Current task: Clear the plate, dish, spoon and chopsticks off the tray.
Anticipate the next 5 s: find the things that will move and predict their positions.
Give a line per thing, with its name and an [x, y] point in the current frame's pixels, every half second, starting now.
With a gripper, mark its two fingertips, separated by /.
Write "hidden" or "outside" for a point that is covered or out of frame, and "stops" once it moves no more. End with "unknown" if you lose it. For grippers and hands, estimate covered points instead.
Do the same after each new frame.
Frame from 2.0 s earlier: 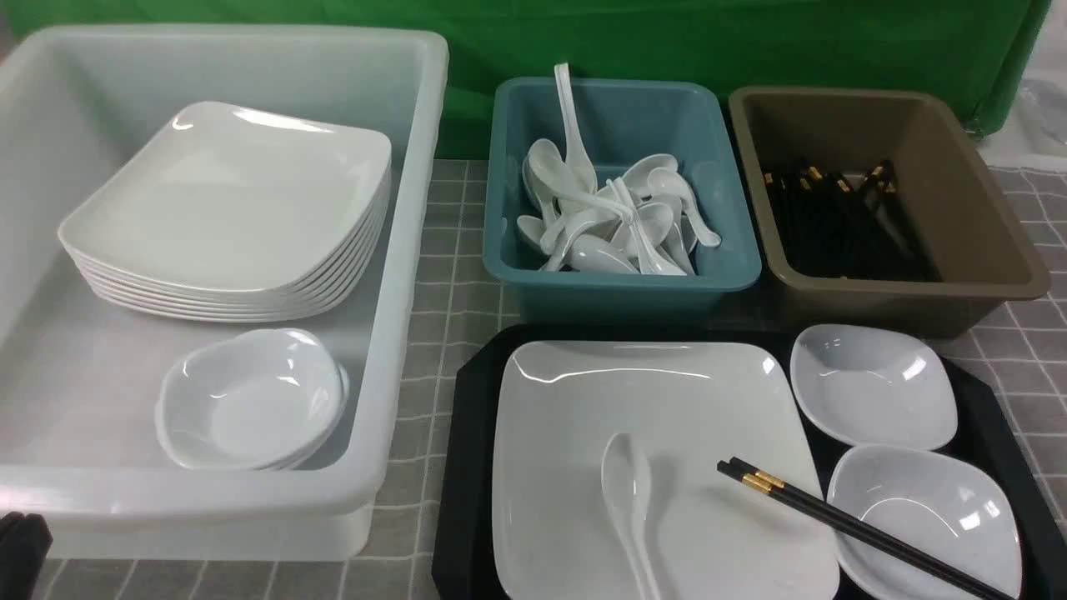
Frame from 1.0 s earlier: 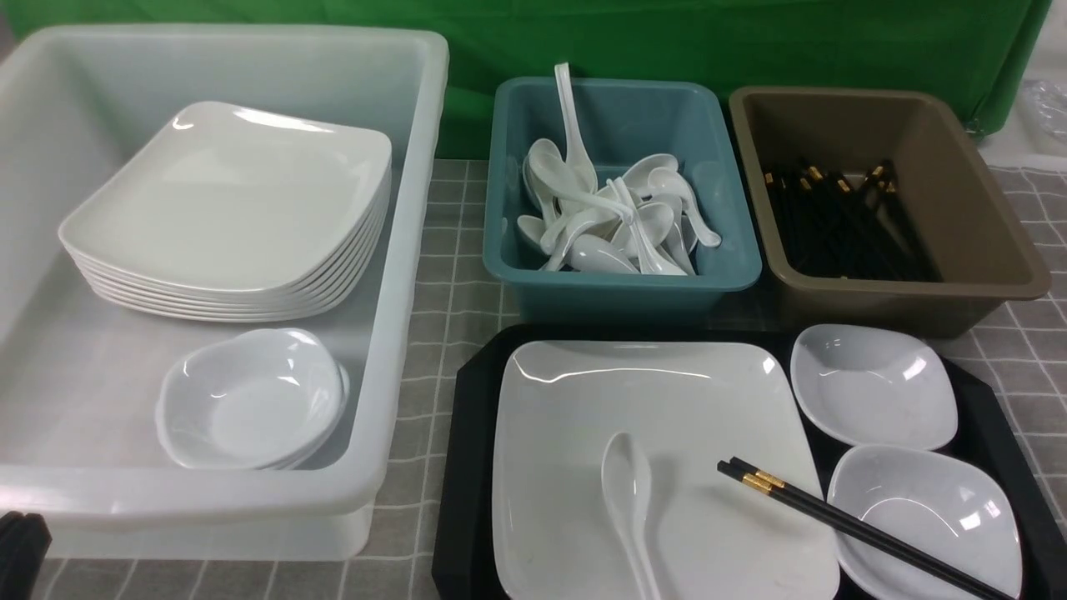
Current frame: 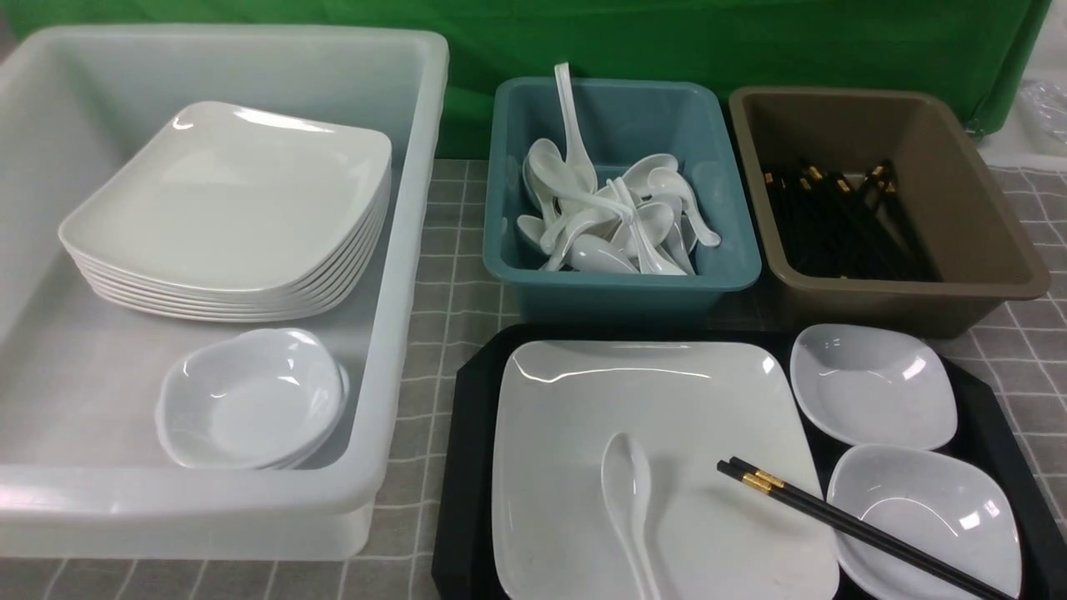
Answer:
black chopsticks with gold bands: [869, 532] [869, 532] [869, 532] [869, 532] [869, 532] [869, 532] [873, 527] [882, 473] [858, 284] [865, 134] [857, 206]
robot's left gripper: outside [263, 381]/[266, 383] [270, 383]/[273, 385] [256, 320]/[259, 322] [197, 408]/[200, 412] [174, 405]/[178, 409] [174, 405]/[177, 409] [174, 405]/[177, 409] [67, 195]/[71, 198] [82, 222]/[86, 225] [79, 229]/[84, 233]
robot's right gripper: outside outside outside [1033, 531]/[1064, 518] [944, 530]/[992, 493] [906, 565]/[954, 523] [884, 563]/[922, 524] [912, 552]/[921, 541] [832, 246]/[845, 240] [833, 150]/[856, 154] [890, 179]/[923, 174]

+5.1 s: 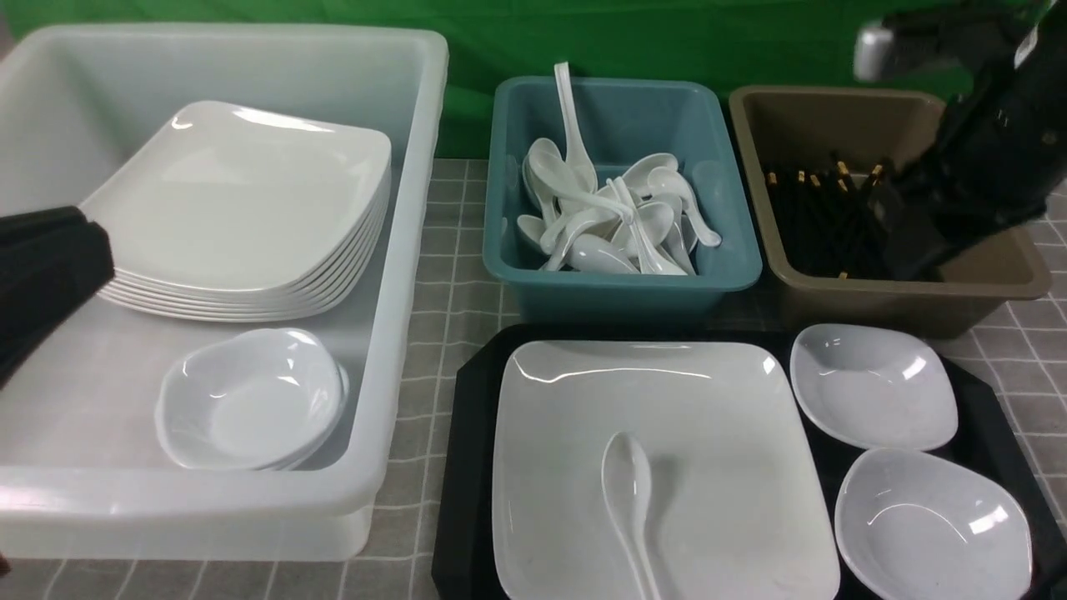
small white dish: [934, 527] [934, 527] [935, 528] [953, 521] [933, 460] [612, 377] [290, 293] [199, 326] [234, 383] [245, 397] [245, 397]
robot's left gripper: [86, 243]/[90, 246] [94, 261]/[98, 265] [95, 263]/[99, 266] [98, 268]/[102, 271] [98, 272]/[103, 276] [30, 284]/[34, 287] outside outside outside outside outside
robot's right gripper: [895, 261]/[930, 251] [882, 596]/[936, 550] outside/[915, 562] [890, 598]/[912, 572] [952, 447]/[960, 443] [784, 341]/[791, 335] [224, 272]/[231, 262] [143, 393]/[148, 383] [202, 436]/[229, 379] [433, 242]/[447, 219] [879, 464]/[915, 422]

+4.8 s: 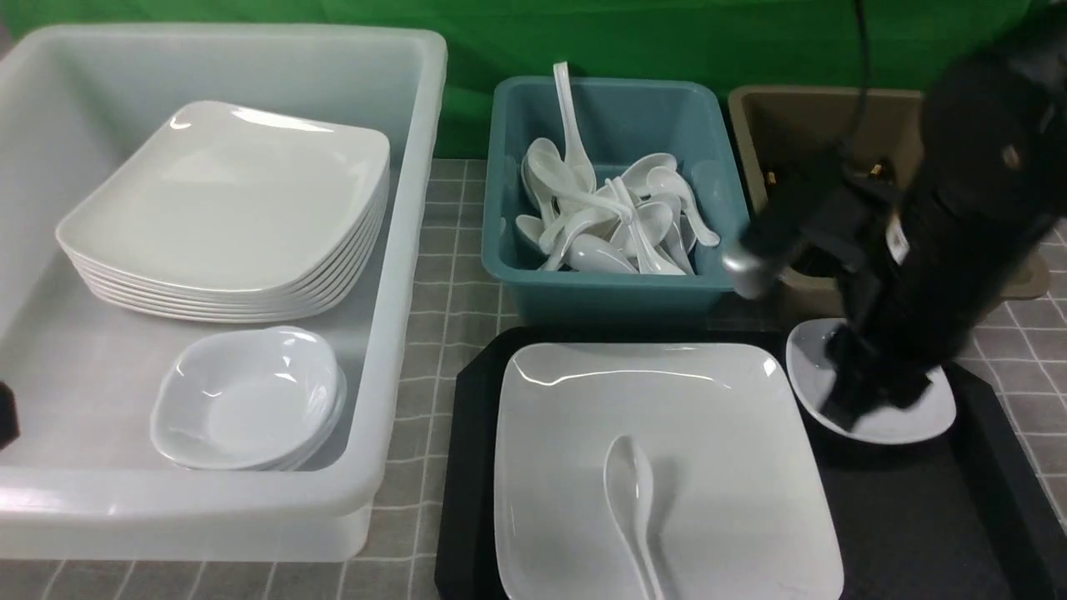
small white dish: [870, 382] [870, 382] [885, 385] [526, 294] [239, 242] [240, 347] [243, 385] stops
robot's left gripper: outside outside outside outside outside outside outside [47, 467]/[51, 470] [495, 451]/[498, 453] [660, 537]/[686, 550] [618, 528]/[671, 553]
robot's right gripper: [851, 404]/[877, 370] [851, 462]/[882, 417] [862, 450]/[872, 430] [735, 325]/[741, 318] [155, 314]/[161, 304] [210, 414]/[216, 401] [232, 427]/[267, 357] [527, 279]/[541, 263] outside outside outside

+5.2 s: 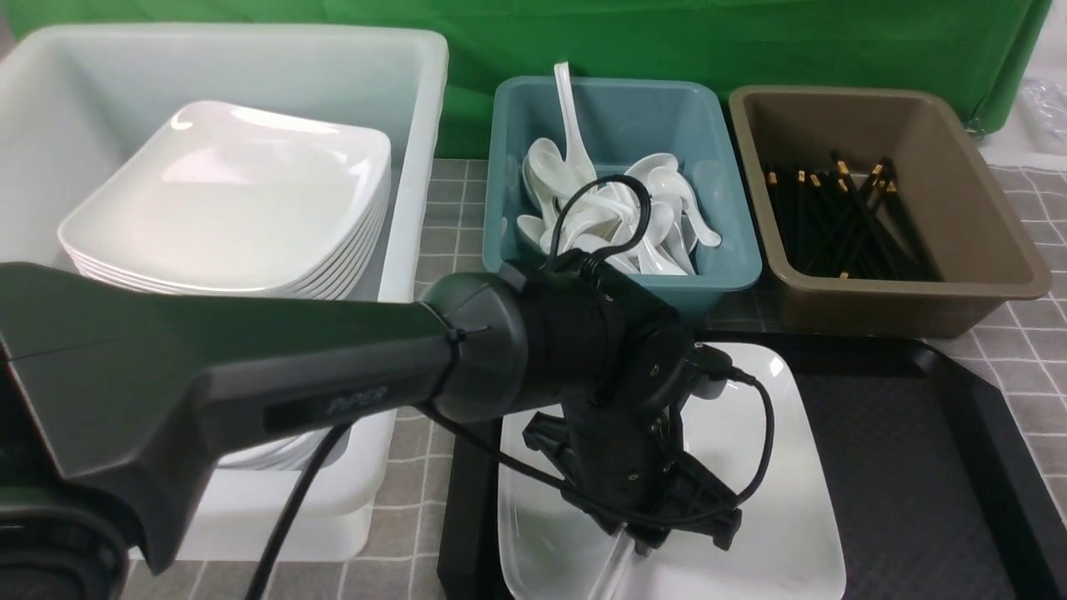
white soup spoon: [627, 530] [651, 300] [632, 222] [599, 199] [584, 188] [584, 188] [584, 188] [584, 188] hidden [584, 188] [584, 188]
large white square plate: [667, 478] [666, 473] [665, 472] [665, 472] [665, 472] [665, 472] [664, 463] [664, 463] [634, 301] [404, 134] [230, 143]
robot's left gripper: [619, 525]/[649, 541] [680, 346]/[700, 360] [598, 122]/[638, 147] [603, 268]/[608, 279] [549, 555]/outside [557, 551]/outside [549, 557]/[540, 590] [588, 577]/[587, 584] [554, 475]/[554, 483] [258, 149]/[261, 155] [239, 223]/[241, 227]
robot's right gripper: outside outside outside outside outside outside outside outside outside outside [1060, 301]/[1064, 298]

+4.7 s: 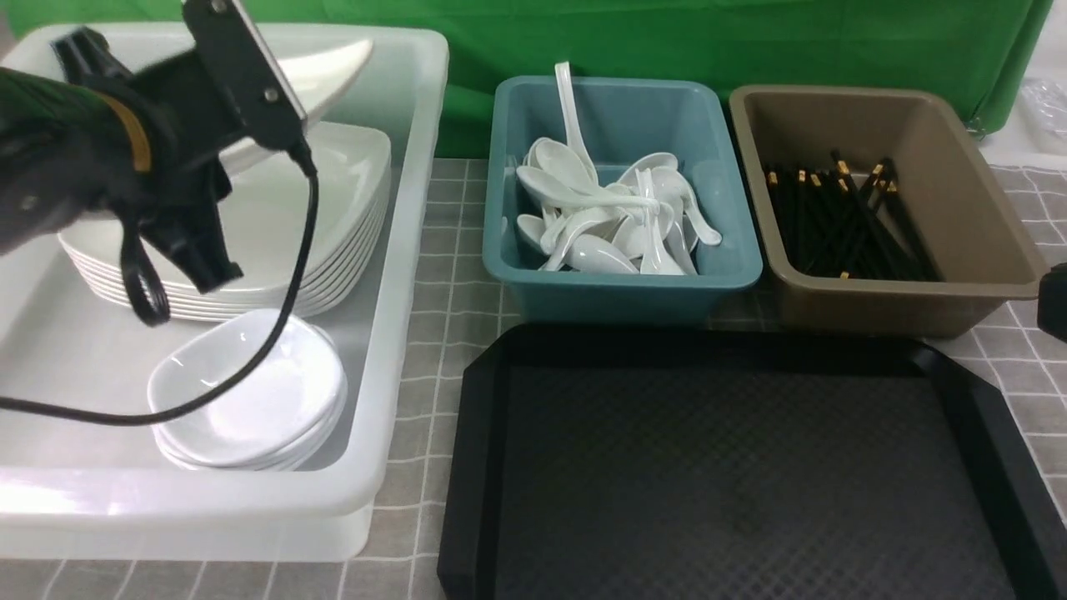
large white square plate: [225, 113] [235, 169] [231, 185] [225, 190] stops
robot's left gripper: [210, 171]/[212, 176] [248, 244]/[249, 248] [274, 234]/[284, 258] [211, 171]/[281, 231] [116, 217]/[118, 218] [125, 357]/[127, 358] [154, 414]/[156, 415] [159, 427]/[161, 428] [159, 427]/[161, 428] [159, 427]/[161, 428] outside
robot's right gripper: [1059, 294]/[1063, 292] [1051, 315]/[1055, 312] [1029, 371]/[1033, 368] [1017, 390]/[1022, 385] [1016, 391]/[1024, 383] [1013, 394]/[1027, 380] outside outside outside stops

